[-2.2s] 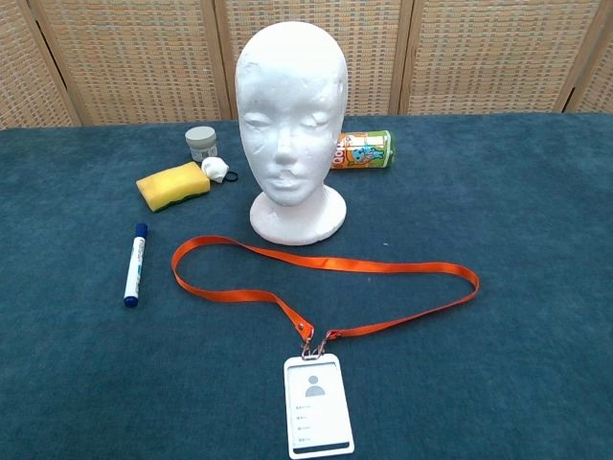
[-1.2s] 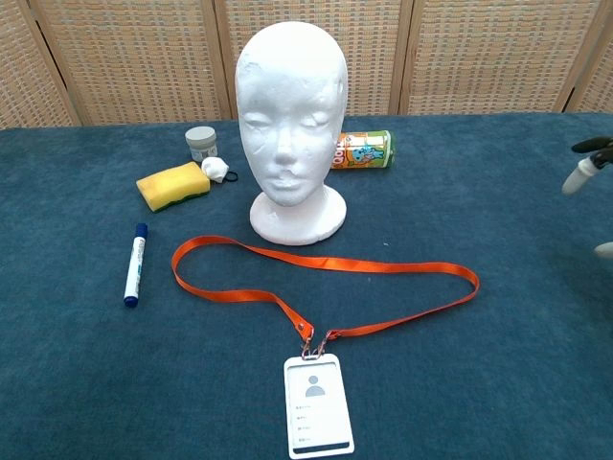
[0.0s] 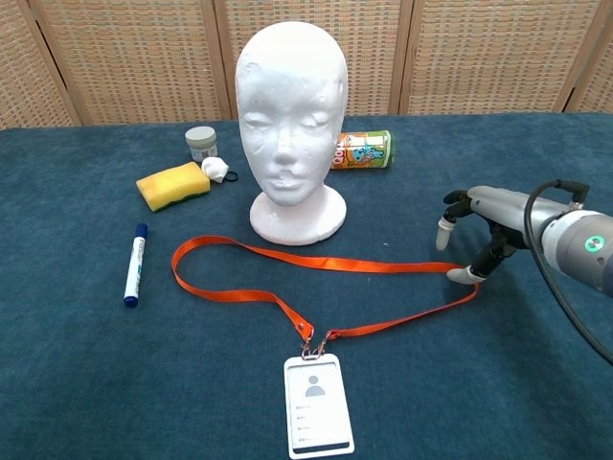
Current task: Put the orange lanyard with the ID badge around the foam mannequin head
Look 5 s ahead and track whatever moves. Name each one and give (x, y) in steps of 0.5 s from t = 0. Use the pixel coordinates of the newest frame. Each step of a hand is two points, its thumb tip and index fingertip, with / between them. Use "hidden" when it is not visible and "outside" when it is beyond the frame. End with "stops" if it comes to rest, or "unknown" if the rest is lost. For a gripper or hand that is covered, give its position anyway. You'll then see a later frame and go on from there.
orange lanyard with ID badge: (319, 343) (319, 343) (320, 344) (321, 341) (321, 342) (321, 341) (321, 341) (321, 341) (321, 337) (317, 330) (309, 302)
left robot hand: outside outside outside outside (89, 207)/(111, 160) (183, 233)/(192, 205) (217, 245)/(220, 229) (225, 247)/(225, 239) (220, 233)/(219, 228) (189, 213)/(187, 208) (158, 161)/(154, 155)
right robot hand: (448, 274)/(441, 248) (442, 279)/(438, 260) (438, 274)/(440, 268) (441, 261)/(443, 255) (443, 260)/(444, 253) (441, 256)/(442, 250) (441, 256)/(443, 249) (444, 253)/(446, 247) (448, 247)/(449, 241) (445, 244)/(445, 237) (444, 187)/(445, 180)

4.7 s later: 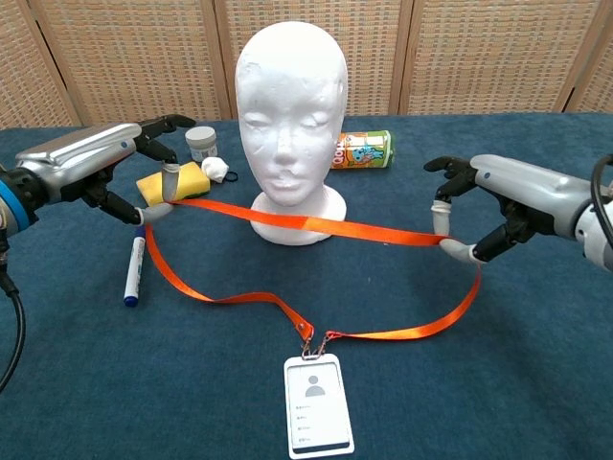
orange lanyard with ID badge: (314, 327) (306, 285) (311, 217) (326, 152) (331, 153) (331, 144) (328, 132) (329, 174) (335, 209) stops
left robot hand: (171, 206)/(169, 200) (149, 131)/(144, 124) (133, 57)/(127, 49) (139, 7)/(133, 3) (166, 7)/(161, 0) (204, 0)/(199, 0) (191, 0)/(187, 0) (197, 69)/(187, 0) (153, 67)/(148, 0) outside outside
right robot hand: (442, 243)/(442, 237) (446, 150)/(447, 141) (460, 56)/(462, 51) (473, 0)/(473, 0) (452, 0)/(452, 0) (421, 0)/(421, 0) (426, 0)/(426, 0) (423, 33)/(426, 0) (454, 25)/(458, 0) (570, 20)/(579, 0) (587, 129)/(535, 119)

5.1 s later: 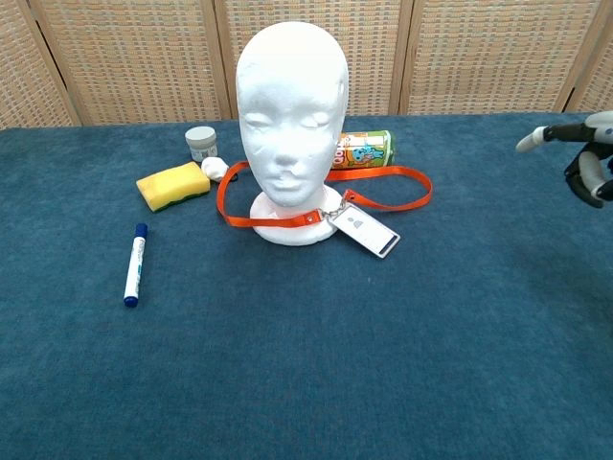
orange lanyard with ID badge: (335, 209) (335, 209) (335, 209) (335, 210) (334, 218) (334, 234) (337, 264) stops
right robot hand: (585, 156)/(518, 149) (498, 203)/(440, 199) (443, 222)/(393, 219) (409, 232)/(366, 230) (398, 243)/(360, 252) (398, 252)/(367, 276) (393, 288)/(365, 322) (374, 310)/(347, 344) (400, 269)/(374, 301) (422, 277)/(399, 308) (417, 295)/(395, 324)

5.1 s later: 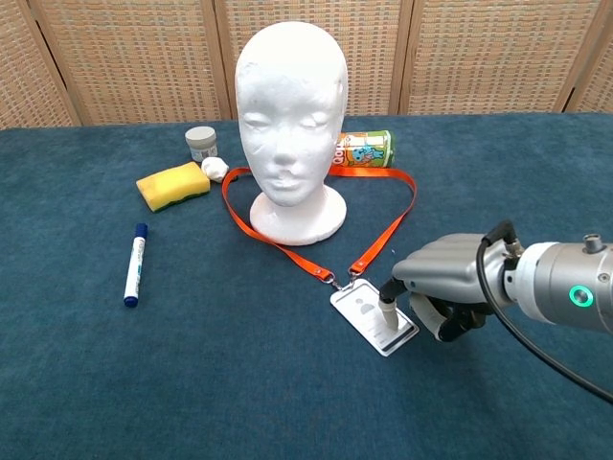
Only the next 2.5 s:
orange lanyard with ID badge: (337, 268) (335, 273) (335, 290) (340, 316) stops
right robot hand: (416, 299)/(394, 328) (412, 321)/(389, 349) (412, 345)/(391, 377) (410, 389)/(394, 429) (406, 327)/(383, 369) (517, 257)/(463, 218)

